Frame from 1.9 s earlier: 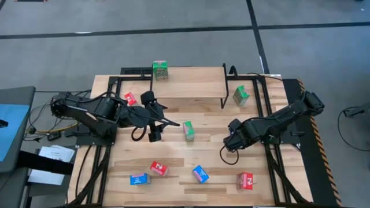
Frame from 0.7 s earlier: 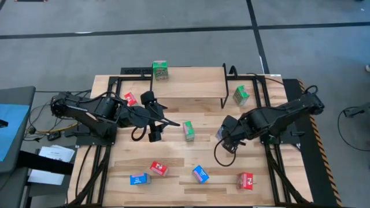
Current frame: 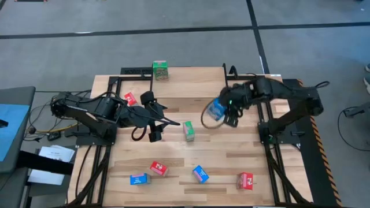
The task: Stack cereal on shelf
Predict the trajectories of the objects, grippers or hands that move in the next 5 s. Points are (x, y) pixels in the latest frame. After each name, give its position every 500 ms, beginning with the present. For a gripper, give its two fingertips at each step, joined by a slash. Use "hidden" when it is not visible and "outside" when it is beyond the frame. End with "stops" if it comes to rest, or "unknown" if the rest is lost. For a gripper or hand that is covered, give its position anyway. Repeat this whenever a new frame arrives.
blue cereal box: (217, 109) (218, 84) (214, 58) (220, 70) (218, 75) (218, 79) (218, 78) (218, 77) (218, 77) (217, 78) (217, 80)
robot's right gripper: (223, 112)/(226, 104) (224, 87)/(224, 78) (222, 64)/(223, 55) (227, 75)/(228, 66) (224, 83)/(223, 75) (224, 82)/(223, 74) (224, 82)/(223, 72) (224, 80)/(223, 70) (223, 81)/(222, 71) (222, 81)/(221, 71) (221, 85)/(220, 76)

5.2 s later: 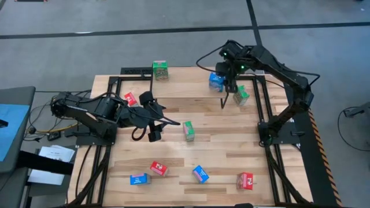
robot's right gripper: (221, 85)/(221, 75) (221, 85)/(221, 75) (220, 86)/(220, 77) (220, 86)/(220, 76) (222, 87)/(222, 77) (220, 83)/(221, 74) (221, 83)/(221, 73) (220, 83)/(221, 73) (220, 83)/(221, 73) (220, 82)/(221, 73) (220, 82)/(223, 68)

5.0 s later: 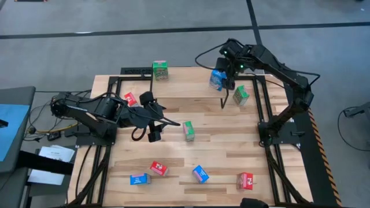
robot's right gripper: (220, 82)/(223, 68) (226, 81)/(231, 66) (225, 95)/(233, 84) (220, 91)/(226, 79) (219, 85)/(226, 73) (223, 90)/(230, 79) (224, 94)/(229, 82) (214, 102)/(218, 89) (210, 100)/(215, 88) (212, 95)/(217, 83) (210, 99)/(216, 87)

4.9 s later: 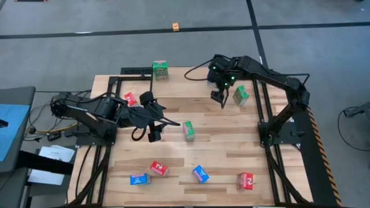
robot's right gripper: (211, 98)/(216, 86) (210, 97)/(216, 85) (210, 96)/(216, 84) (214, 101)/(221, 89) (213, 99)/(219, 86) (210, 97)/(216, 85) (208, 95)/(215, 83) (210, 91)/(217, 79) (205, 93)/(212, 82) stops

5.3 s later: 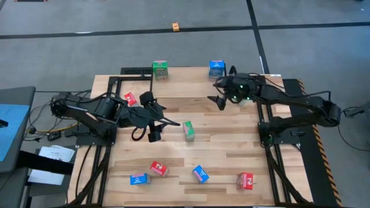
robot's right gripper: (207, 97)/(213, 86) (214, 104)/(220, 93) (228, 96)/(238, 87) (238, 92)/(252, 88) (240, 95)/(254, 91) (240, 97)/(254, 92) (239, 98)/(252, 93) (239, 98)/(249, 95) stops

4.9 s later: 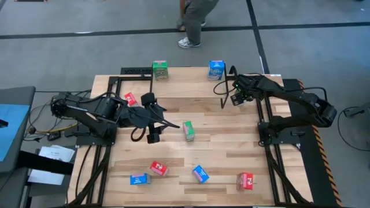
green cereal box: (241, 95) (241, 95) (242, 95) (242, 95) (242, 97) (240, 101) (237, 107) (235, 114) (221, 119) (205, 121) (201, 122)
robot's left gripper: (168, 110)/(170, 124) (168, 108)/(170, 121) (168, 107)/(170, 120) (168, 107)/(170, 121) (168, 107)/(170, 121) (168, 106)/(170, 119) (168, 106)/(169, 119) (168, 106)/(169, 120) (170, 111)/(171, 125) (177, 111)/(177, 124) (185, 115)/(184, 128)
robot's right gripper: (239, 98)/(249, 95) (240, 99)/(249, 96) (240, 98)/(250, 95) (241, 98)/(248, 96) (243, 100)/(249, 98) (242, 106)/(249, 103) (243, 108)/(249, 105) (243, 116)/(249, 113) (227, 123)/(231, 118) (216, 122)/(216, 115) (211, 125)/(211, 117)

